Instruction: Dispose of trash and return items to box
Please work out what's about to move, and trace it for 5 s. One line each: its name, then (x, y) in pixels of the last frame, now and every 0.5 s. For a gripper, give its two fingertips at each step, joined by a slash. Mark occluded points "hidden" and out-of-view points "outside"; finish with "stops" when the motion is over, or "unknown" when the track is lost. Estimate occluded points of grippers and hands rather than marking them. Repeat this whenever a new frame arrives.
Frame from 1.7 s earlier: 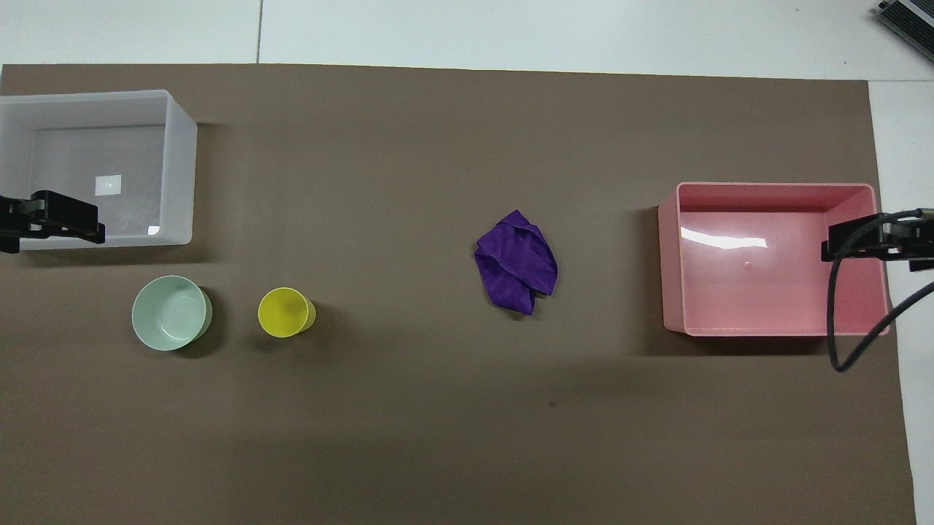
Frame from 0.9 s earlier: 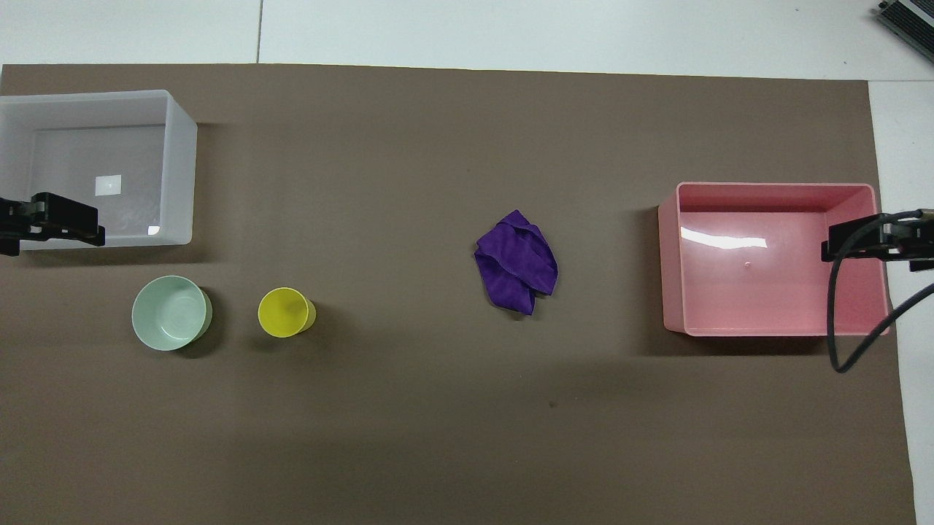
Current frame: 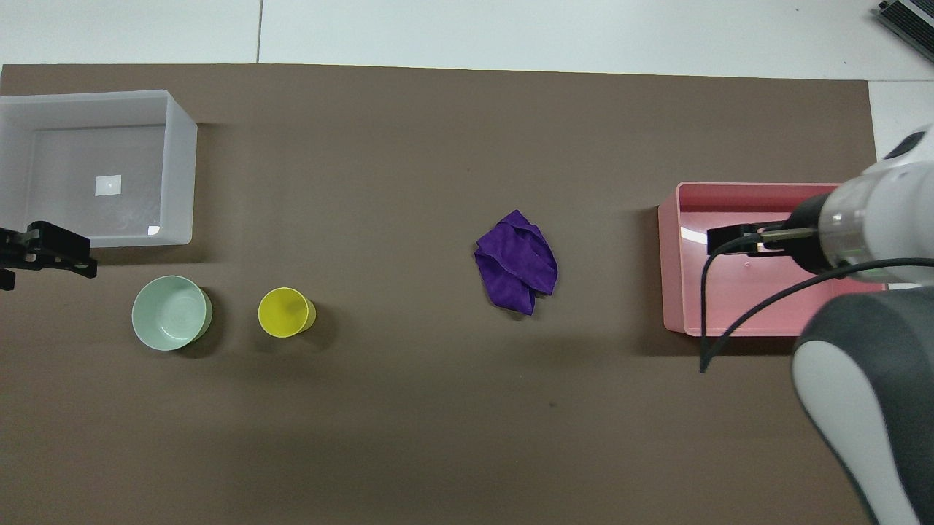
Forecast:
pale green bowl: (171, 314) (171, 314) (171, 314) (181, 328) (150, 316) (98, 277) (58, 197) (88, 168) (115, 180) stops
crumpled purple cloth: (517, 262) (517, 262) (517, 262) (523, 262) (624, 263) (731, 266) (761, 275) (741, 280) stops
robot's left gripper: (87, 266)/(9, 278) (107, 311)/(44, 318) (162, 339)/(108, 343) (168, 342)/(155, 344) (132, 326)/(131, 326) (55, 290)/(53, 291) (12, 196)/(10, 197) (59, 184)/(57, 185) (83, 177)/(61, 185) (100, 165)/(41, 182) (212, 262)/(150, 271)
robot's right gripper: (790, 242)/(716, 244) (592, 235)/(536, 234) (535, 253)/(492, 253) (521, 255)/(513, 255) (594, 242)/(587, 241) (760, 252)/(752, 251) (771, 260)/(765, 259) (787, 262)/(742, 258) (781, 236)/(718, 231) (863, 239)/(785, 231) (915, 258)/(828, 249)

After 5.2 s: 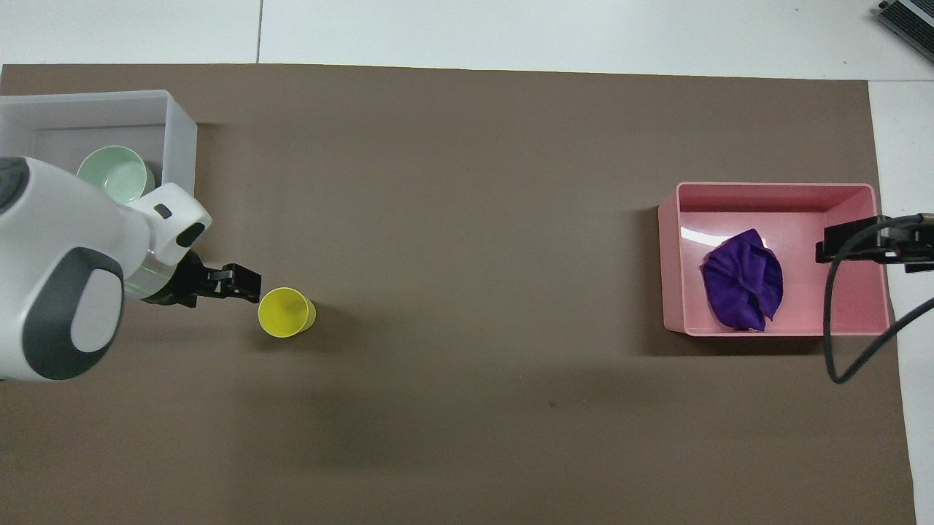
yellow cup: (286, 312) (286, 312) (281, 311) (214, 264) (84, 197) (73, 172) (102, 176) stops
robot's left gripper: (255, 294)/(197, 299) (285, 317)/(249, 319) (267, 313)/(265, 313) (197, 272)/(195, 272) (54, 207)/(53, 208) (51, 184)/(49, 185) (83, 186)/(77, 189) (86, 156)/(43, 180) (99, 187)/(24, 202) (96, 240)/(15, 255) (94, 252)/(12, 258)

